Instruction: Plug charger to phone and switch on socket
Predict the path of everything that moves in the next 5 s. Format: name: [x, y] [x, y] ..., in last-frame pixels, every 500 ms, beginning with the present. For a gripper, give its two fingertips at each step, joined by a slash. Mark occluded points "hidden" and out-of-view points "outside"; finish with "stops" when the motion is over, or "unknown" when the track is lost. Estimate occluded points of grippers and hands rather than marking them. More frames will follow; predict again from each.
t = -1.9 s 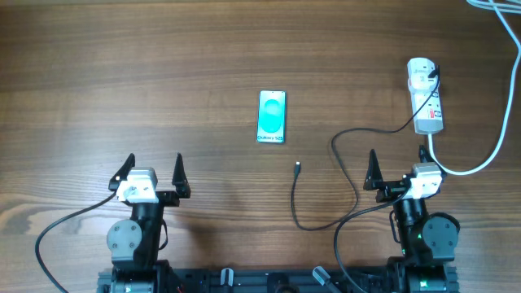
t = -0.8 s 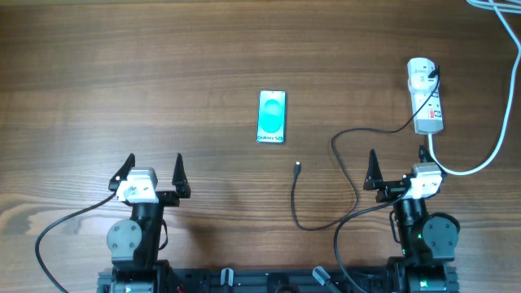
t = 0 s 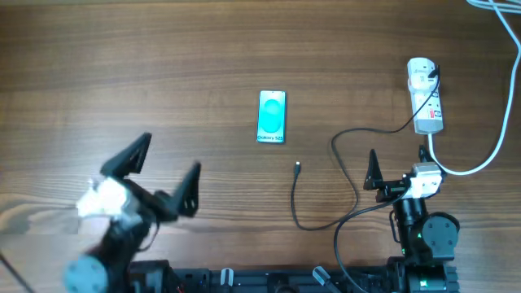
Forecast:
blue Galaxy smartphone: [271, 116] [271, 116] [271, 116] [271, 116] [271, 116] [271, 116] [270, 117] [269, 117] [265, 109] [258, 85] [236, 58]
robot's left gripper: [150, 134]/[197, 163] [212, 96]/[254, 90] [253, 107]/[292, 105] [254, 118]/[290, 118] [255, 114]/[291, 116] [253, 118]/[288, 120] [256, 117]/[286, 120] [259, 117]/[284, 119] [248, 114]/[275, 114] [258, 95]/[274, 75] [238, 71]/[237, 41]

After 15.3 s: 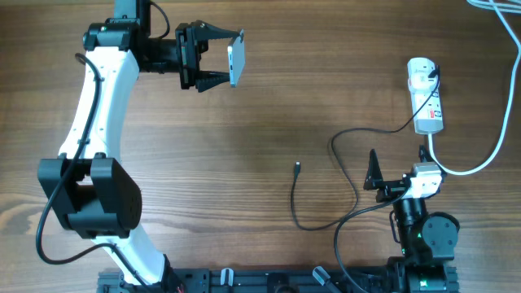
blue Galaxy smartphone: [236, 58] [236, 61] [235, 64] [250, 79] [271, 95] [273, 92] [287, 92] [289, 95] [290, 95] [291, 97] [299, 95]
robot's left gripper: [238, 73]/[237, 38] [238, 74]/[237, 39] [233, 77]/[237, 47] [243, 98]/[264, 80] [261, 101]/[285, 85] [266, 104]/[286, 81] [283, 107]/[301, 81] [284, 108]/[302, 81] [284, 108]/[302, 82] [283, 111]/[305, 79] [284, 109]/[308, 74]
robot's right gripper: [373, 151]/[418, 147] [373, 151]/[418, 147] [373, 151]/[418, 147] [364, 152]/[388, 150] [346, 123]/[367, 129] [291, 124]/[318, 132] [294, 105]/[318, 109] [297, 100]/[310, 102] [298, 100]/[304, 101] [300, 101]/[302, 101] [313, 95]/[313, 97]

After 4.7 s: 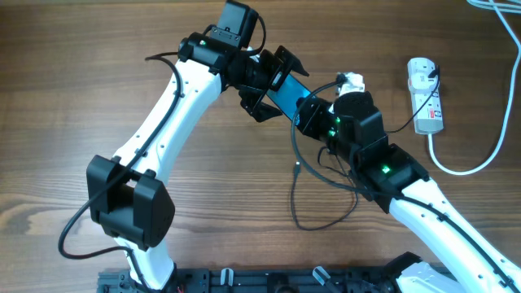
blue Galaxy smartphone: [291, 98] [304, 92] [305, 83] [306, 80] [304, 81] [300, 83] [271, 85] [224, 99] [201, 112] [194, 114] [193, 114]
robot's left gripper: [282, 112]/[307, 75] [294, 100]/[307, 78] [296, 94]/[305, 75] [294, 89]/[300, 75] [294, 88]/[300, 76] [297, 83]/[297, 82] [271, 86]/[272, 85] [213, 97]/[214, 96] [198, 111]/[199, 111] [190, 109]/[191, 108] [190, 110]/[191, 109]
robot's right gripper: [301, 101]/[302, 101] [310, 96]/[309, 98] [309, 90]/[309, 91] [310, 86]/[309, 87] [306, 87]/[306, 89] [313, 70]/[300, 100] [304, 79]/[311, 116] [314, 128]/[344, 147] [284, 169]/[314, 181] [286, 171]/[319, 178] [281, 166]/[318, 177]

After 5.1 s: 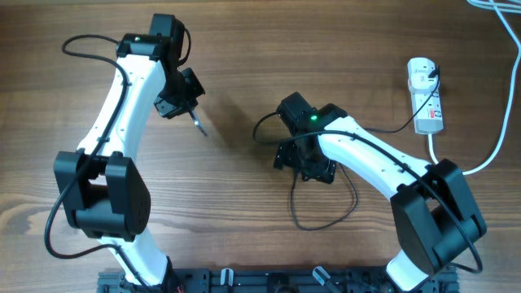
blue Galaxy smartphone: [193, 114] [192, 115] [192, 115] [192, 115] [192, 115] [192, 115] [193, 115] [202, 108] [230, 81] [245, 73] [250, 80]
robot's left gripper: [190, 110]/[191, 109] [190, 110]/[191, 110] [190, 111]/[191, 110] [190, 111]/[191, 110] [190, 111]/[191, 110] [190, 111]/[191, 110] [190, 111]/[191, 110] [194, 109]/[195, 109] [232, 80]/[233, 79] [244, 73]/[244, 73] [250, 80]/[250, 79]
robot's right gripper: [284, 168]/[317, 177] [290, 179]/[307, 183] [292, 180]/[301, 182] [294, 180]/[300, 181] [293, 179]/[299, 180] [294, 177]/[298, 178] [291, 175]/[298, 176] [295, 176]/[296, 176] [285, 174]/[285, 174] [277, 169]/[278, 169] [287, 178]/[287, 178]

